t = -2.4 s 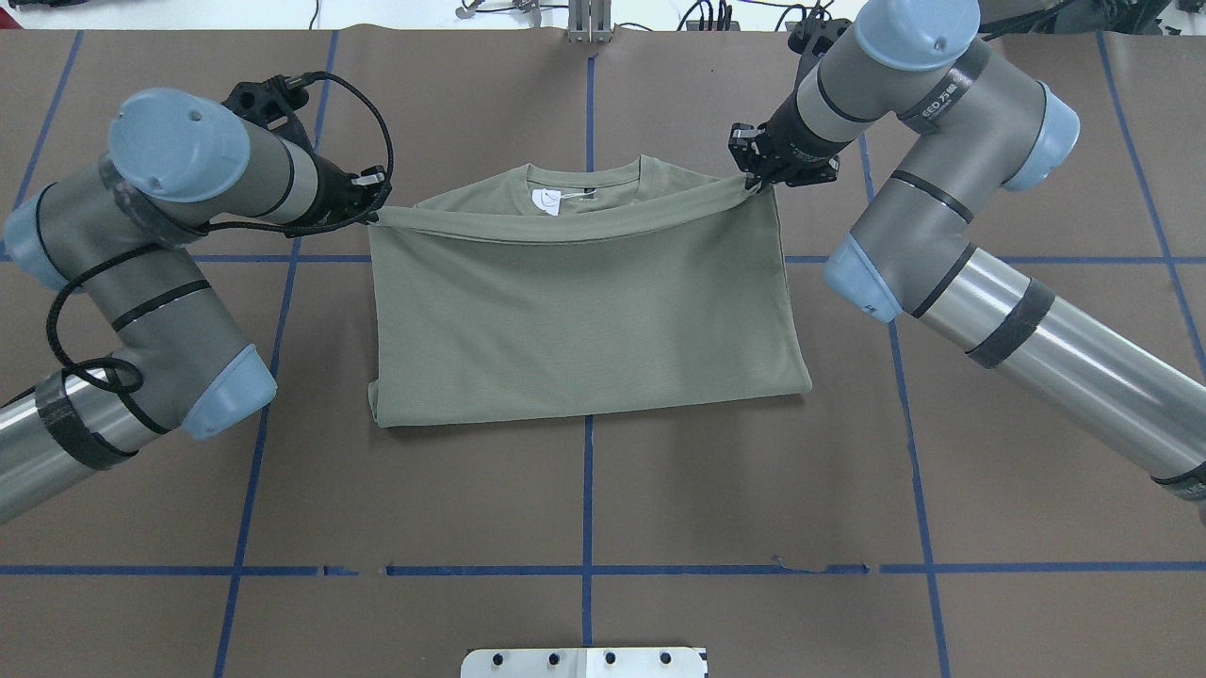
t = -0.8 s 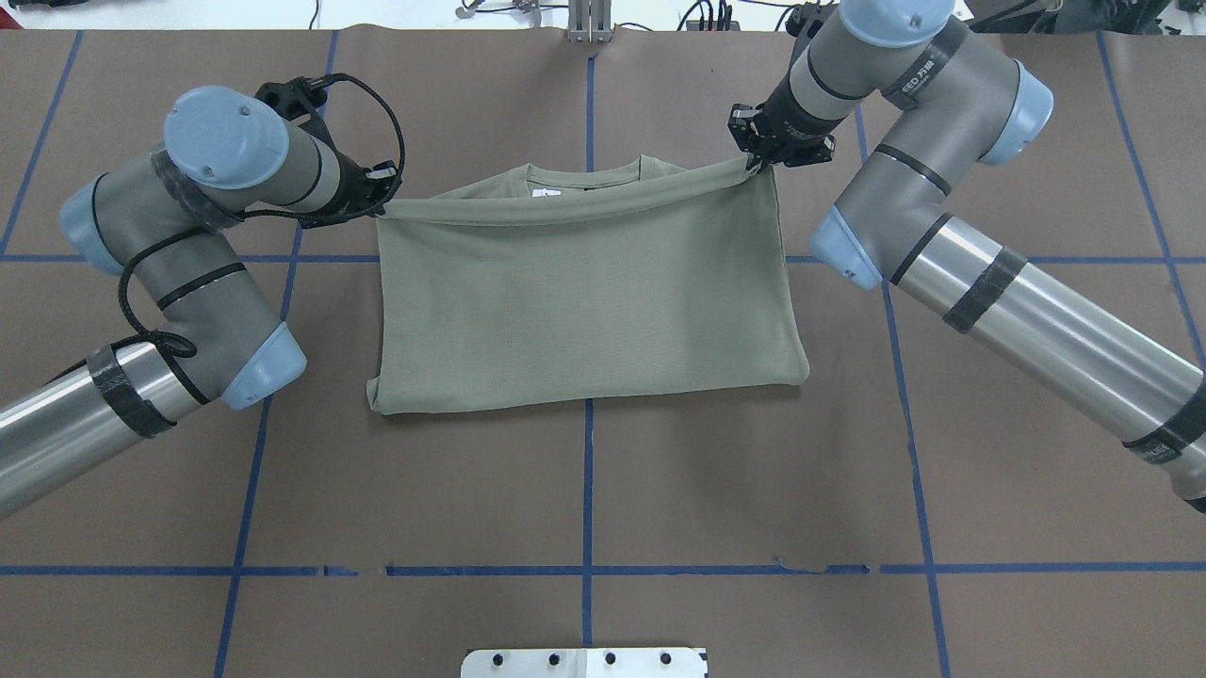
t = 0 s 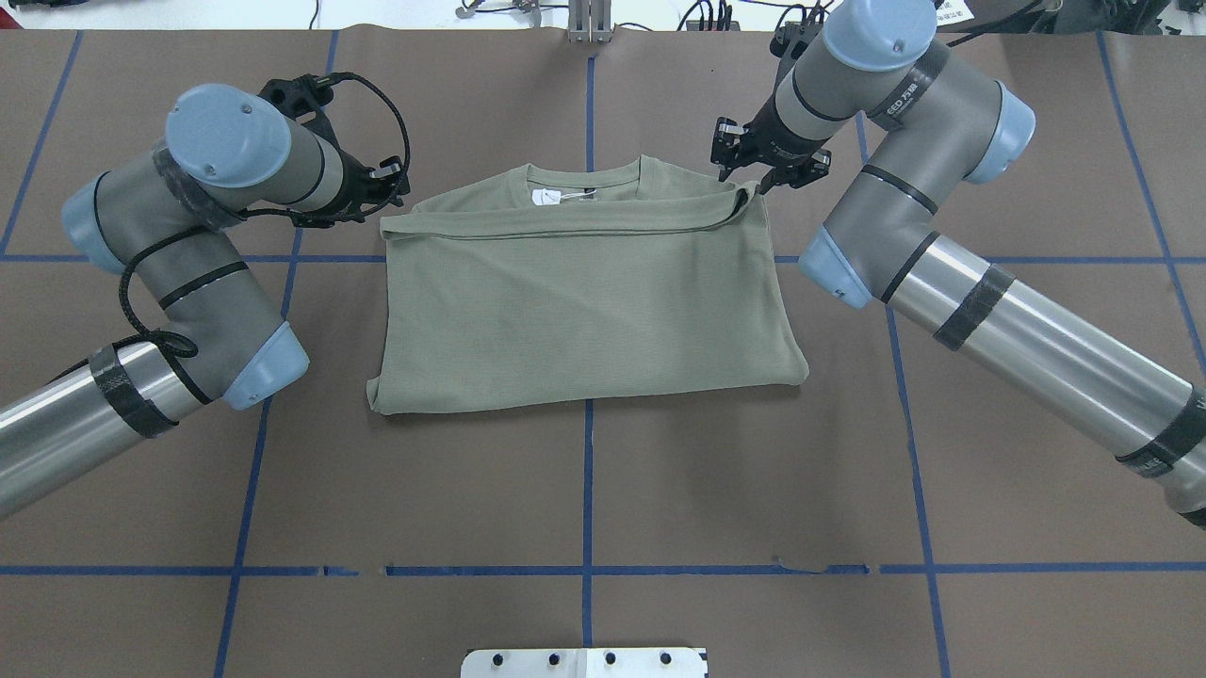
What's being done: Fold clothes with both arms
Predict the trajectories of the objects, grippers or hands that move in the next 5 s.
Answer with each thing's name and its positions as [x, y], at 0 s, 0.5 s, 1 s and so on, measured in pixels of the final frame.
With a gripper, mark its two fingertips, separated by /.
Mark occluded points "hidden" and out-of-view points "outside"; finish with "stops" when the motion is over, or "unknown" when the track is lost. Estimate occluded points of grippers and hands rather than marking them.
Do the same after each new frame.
olive green shirt: [586, 292] [586, 292] [586, 292] [586, 292] [586, 292] [586, 292] [598, 302] [662, 351] [735, 424] [756, 456] [756, 456]
robot's left gripper: [364, 213]/[395, 200] [347, 213]/[411, 190] [349, 206]/[413, 183] [354, 204]/[419, 181] [352, 206]/[417, 182] [351, 206]/[416, 182] [354, 203]/[419, 179] [353, 201]/[419, 177] [352, 198]/[418, 175] [360, 211]/[426, 190] [392, 272]/[458, 251]
robot's right gripper: [726, 176]/[758, 186] [717, 180]/[780, 199] [750, 269]/[814, 287] [761, 333]/[825, 348] [767, 355]/[815, 365] [793, 365]/[794, 366] [822, 392]/[823, 392] [877, 480]/[878, 480] [917, 636]/[919, 636] [918, 676]/[941, 676] [849, 509]/[917, 527]

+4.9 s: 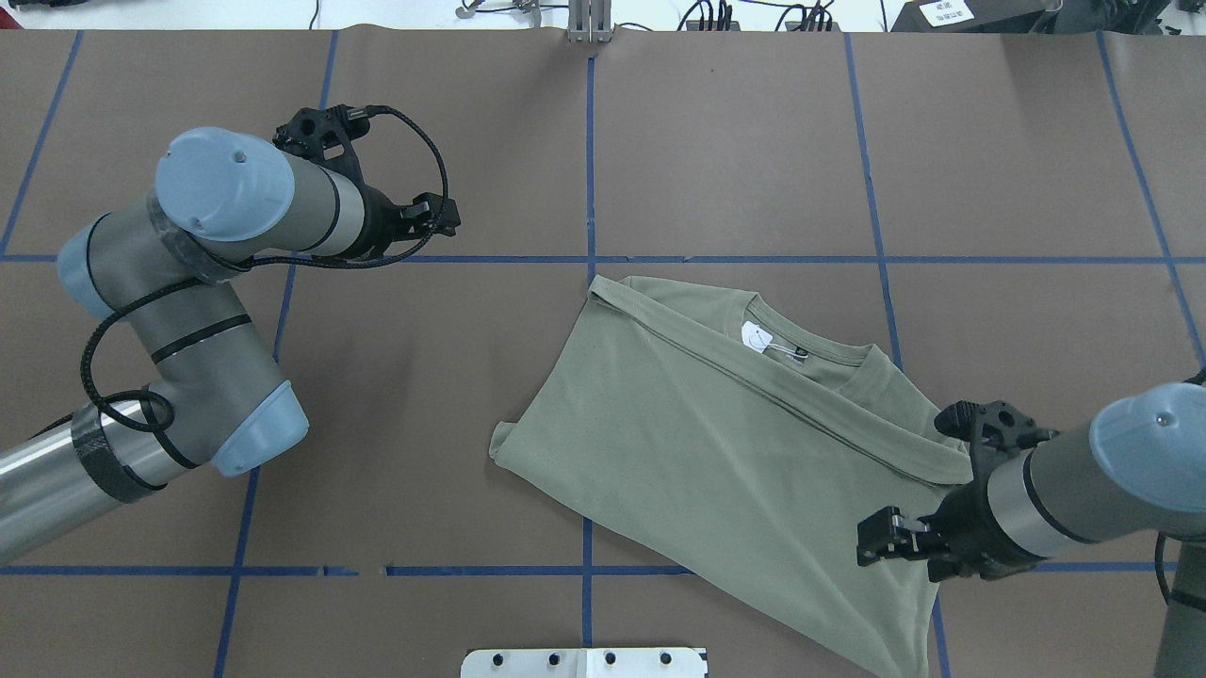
olive green shirt: [756, 456] [756, 456] [756, 456] [756, 456] [756, 456] [756, 456] [712, 431] [673, 397] [637, 352] [637, 329] [636, 321]
robot's left gripper: [384, 253]/[450, 232] [452, 386]/[515, 354] [491, 460]/[552, 423] [486, 463]/[546, 427] [498, 456]/[539, 431] [516, 435]/[521, 432] [484, 352]/[489, 348] [466, 256]/[472, 253] [488, 178]/[493, 175] [543, 133]/[548, 130] [544, 120]/[554, 116]
robot's right gripper: [862, 552]/[925, 566] [823, 369]/[893, 397] [799, 307]/[867, 339] [794, 304]/[862, 336] [794, 304]/[862, 336] [795, 304]/[863, 335] [796, 303]/[864, 336] [799, 299]/[866, 332] stops

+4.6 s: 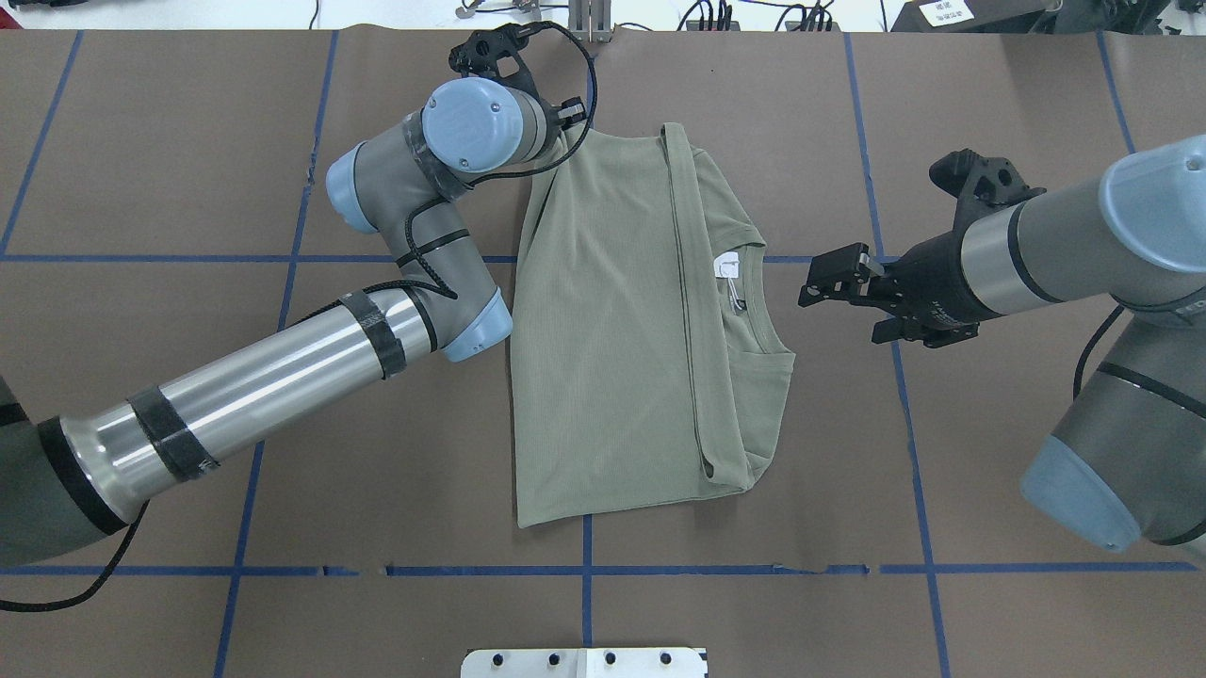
robot's left gripper: [547, 129]/[553, 127] [537, 118]/[558, 110] [494, 100]/[553, 73] [432, 141]/[494, 118] [376, 190]/[442, 167] [354, 210]/[421, 187] [353, 220]/[419, 197] [355, 224]/[422, 202] [357, 226]/[424, 204] [363, 228]/[429, 205] [374, 236]/[440, 212]
robot's right gripper: [803, 299]/[871, 331] [804, 296]/[871, 329] [805, 299]/[872, 331] [795, 311]/[867, 328] [710, 344]/[785, 343] [677, 420]/[749, 408] [680, 444]/[750, 428] [696, 452]/[765, 433] [695, 459]/[764, 440] [704, 456]/[773, 438] [750, 444]/[819, 425]

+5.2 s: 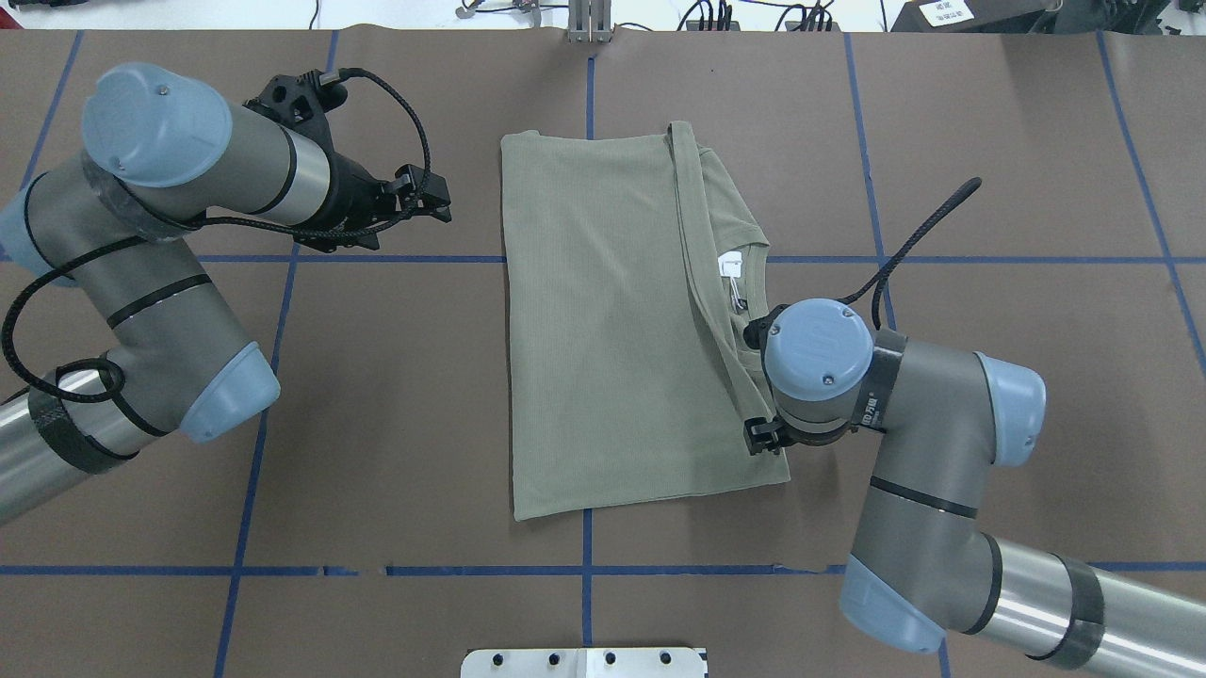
robot's left gripper: [380, 239]/[446, 214] [390, 240]/[456, 214] [386, 239]/[453, 214] [391, 230]/[458, 204] [398, 221]/[467, 193] stops
robot's right gripper: [781, 444]/[852, 424] [802, 407]/[874, 387] [712, 350]/[782, 328] [688, 335]/[752, 311] [700, 318]/[762, 293] [705, 313]/[766, 288] [706, 314]/[767, 289] [741, 298]/[802, 272] [764, 273]/[824, 246] [703, 224]/[763, 199] [688, 210]/[746, 185]

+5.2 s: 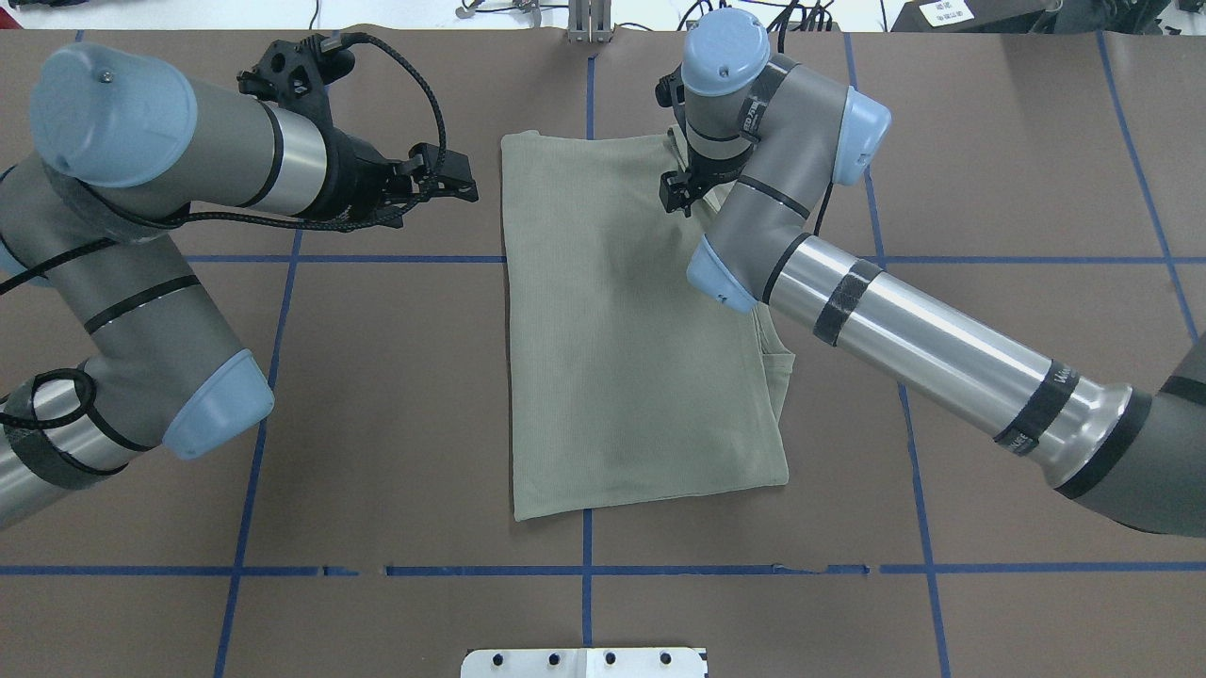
robot's left gripper: [403, 216]/[472, 192] [403, 216]/[472, 192] [404, 215]/[473, 191] [423, 258]/[491, 232] [490, 422]/[555, 390] [514, 521]/[577, 485] [507, 514]/[566, 479] [509, 501]/[560, 470] [512, 502]/[562, 472] [515, 502]/[561, 474] [528, 495]/[551, 481]
robot's right gripper: [688, 207]/[745, 182] [715, 192]/[772, 169] [751, 173]/[809, 149] [733, 166]/[794, 144] [790, 210]/[860, 189] [823, 248]/[896, 233] stops

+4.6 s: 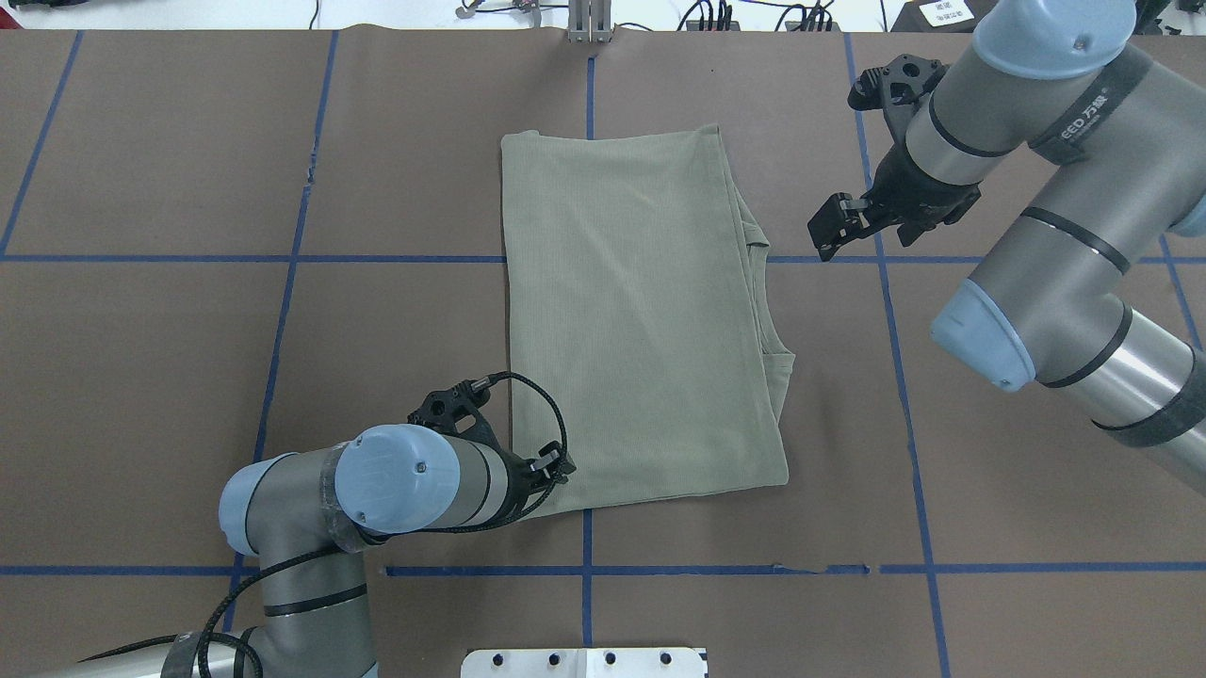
robot's left gripper: [516, 502]/[561, 475] [527, 495]/[550, 481] [541, 490]/[545, 488] [551, 492]/[555, 490] [553, 496]/[557, 494] stops
robot's right gripper: [824, 254]/[898, 239] [824, 253]/[898, 239] [806, 266]/[882, 258] [737, 345]/[817, 354] [706, 435]/[783, 451] [709, 462]/[779, 486] [714, 467]/[783, 494] [713, 473]/[781, 500] [714, 474]/[779, 501] [724, 481]/[761, 497] [736, 487]/[738, 489]

